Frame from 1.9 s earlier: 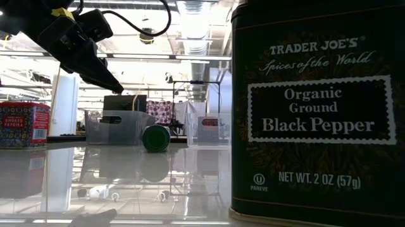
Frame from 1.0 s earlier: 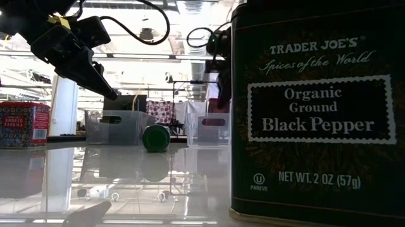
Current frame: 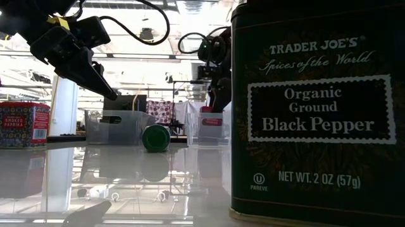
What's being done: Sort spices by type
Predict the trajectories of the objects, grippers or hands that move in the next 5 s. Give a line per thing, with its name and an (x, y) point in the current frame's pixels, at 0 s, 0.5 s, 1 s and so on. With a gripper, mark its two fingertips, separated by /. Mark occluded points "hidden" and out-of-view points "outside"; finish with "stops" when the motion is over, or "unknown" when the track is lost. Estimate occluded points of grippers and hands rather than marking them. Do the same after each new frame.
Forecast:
robot's right gripper: (213, 123)/(210, 122) (214, 123)/(211, 122) (213, 123)/(210, 121) (215, 124)/(212, 122) (215, 124)/(212, 122) (215, 123)/(212, 122) (219, 111)/(217, 109) (235, 75)/(235, 79) (218, 78)/(221, 82) (206, 109)/(212, 101) (206, 119)/(210, 107)

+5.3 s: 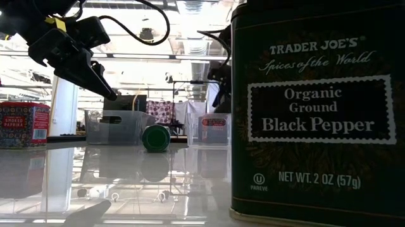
robot's left gripper: (116, 98)/(111, 95) (116, 98)/(111, 95) (116, 98)/(111, 95) (116, 98)/(111, 95) (116, 98)/(111, 95) (116, 98)/(111, 95) (117, 98)/(112, 94) (117, 98)/(111, 94) (125, 86)/(123, 79) (117, 64)/(114, 58) (122, 59)/(119, 52)
robot's right gripper: (211, 124)/(213, 111) (206, 117)/(210, 105) (213, 119)/(216, 108) (207, 118)/(212, 107) (228, 83)/(236, 75) (288, 86)/(290, 90) (290, 98)/(294, 101) (282, 101)/(290, 104) (284, 104)/(292, 106) (298, 112)/(307, 115) (304, 107)/(313, 114)

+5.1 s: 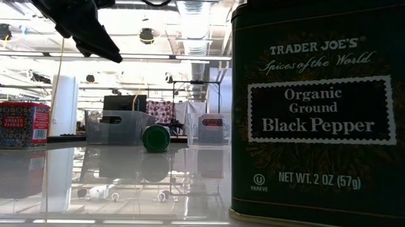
robot's left gripper: (122, 59)/(120, 53) (123, 66)/(119, 51) (120, 72)/(118, 53) (70, 72)/(62, 52) outside outside outside outside outside outside outside

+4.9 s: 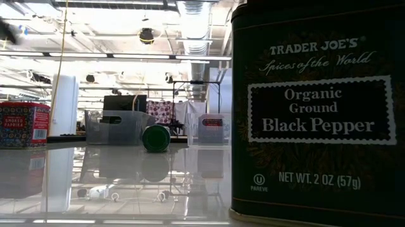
green black pepper tin: hidden (74, 69) (125, 75) (123, 80) (118, 101) (121, 115) (121, 119) (121, 123) (121, 126) stops
robot's left gripper: outside (75, 63)/(62, 57) (125, 70)/(120, 68) (124, 77)/(119, 75) (123, 95)/(118, 93) (126, 110)/(122, 108) (129, 113)/(126, 111) (124, 123)/(120, 122) stops

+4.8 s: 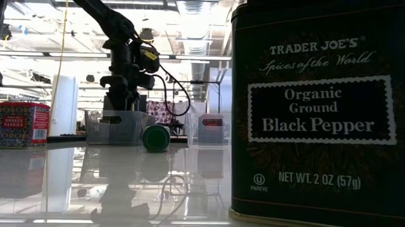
robot's left gripper: (126, 123)/(123, 122) (127, 121)/(123, 119) (133, 95)/(132, 92) (122, 79)/(117, 74) (99, 95)/(89, 89) (104, 87)/(88, 76) (99, 88)/(76, 75) (102, 86)/(79, 73) stops
robot's right gripper: (303, 110)/(311, 114) (302, 110)/(311, 114) (302, 109)/(310, 113) (295, 109)/(306, 114) (278, 84)/(290, 98) (290, 101)/(305, 104) (325, 100)/(339, 104) (325, 100)/(339, 104) (318, 102)/(333, 105) (320, 128)/(334, 124) (323, 155)/(337, 146)

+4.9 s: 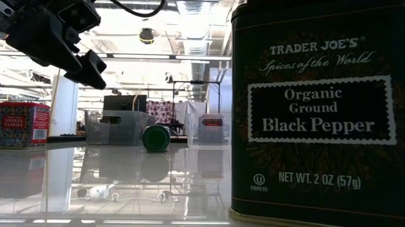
spice jar with green lid: (156, 138) (156, 138) (156, 138) (156, 138) (156, 138) (156, 138) (155, 138) (154, 130) (152, 88) (154, 68) (159, 62)
robot's left gripper: (103, 85)/(81, 70) (100, 104)/(66, 94) (115, 99)/(93, 89) (153, 60)/(135, 58) (171, 90)/(138, 100) (176, 126)/(137, 132) (168, 141)/(132, 143) (160, 150)/(138, 152) (156, 125)/(135, 122) (147, 73)/(123, 65) (166, 70)/(143, 66)
robot's right gripper: (324, 154)/(336, 144) (317, 154)/(333, 148) (319, 154)/(334, 147) (317, 153)/(332, 145) (313, 150)/(329, 143) (314, 151)/(329, 143) (312, 149)/(327, 141) (312, 149)/(326, 140) (299, 148)/(311, 140) (352, 105)/(358, 102) (316, 67)/(320, 70)

